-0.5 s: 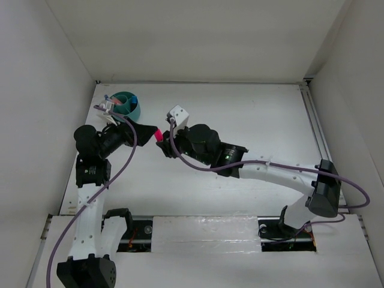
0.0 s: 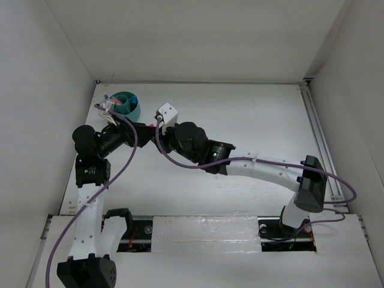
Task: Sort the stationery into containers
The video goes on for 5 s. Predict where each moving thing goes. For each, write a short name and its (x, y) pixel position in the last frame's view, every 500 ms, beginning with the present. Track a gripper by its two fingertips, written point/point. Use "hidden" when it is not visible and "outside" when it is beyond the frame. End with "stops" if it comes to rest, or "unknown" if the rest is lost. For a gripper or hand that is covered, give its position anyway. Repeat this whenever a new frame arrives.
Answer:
robot's left gripper: (145, 123)/(158, 127) (148, 124)/(155, 126) (152, 126)/(153, 127) (150, 125)/(152, 126) (139, 118)/(141, 118) (112, 66)/(114, 64) (121, 73)/(123, 72) (127, 88)/(129, 87) (124, 86)/(126, 85) (125, 86)/(127, 85) (124, 92)/(130, 91)
robot's right gripper: (151, 136)/(156, 131) (150, 134)/(155, 129) (147, 138)/(152, 133) (145, 139)/(155, 131) (157, 151)/(168, 140) (174, 158)/(185, 149) (179, 165)/(191, 157) (183, 174)/(194, 167) (186, 177)/(197, 169) (188, 179)/(199, 171) (189, 179)/(199, 171)

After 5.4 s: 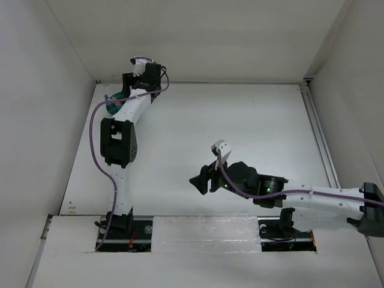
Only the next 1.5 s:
robot's left gripper: (123, 91)/(135, 89) (100, 62)/(126, 49) (89, 138)/(114, 125) (88, 157)/(110, 145)
robot's right gripper: (189, 179)/(200, 171) (199, 156)/(220, 151) (274, 140)/(292, 143) (279, 151)/(297, 154)

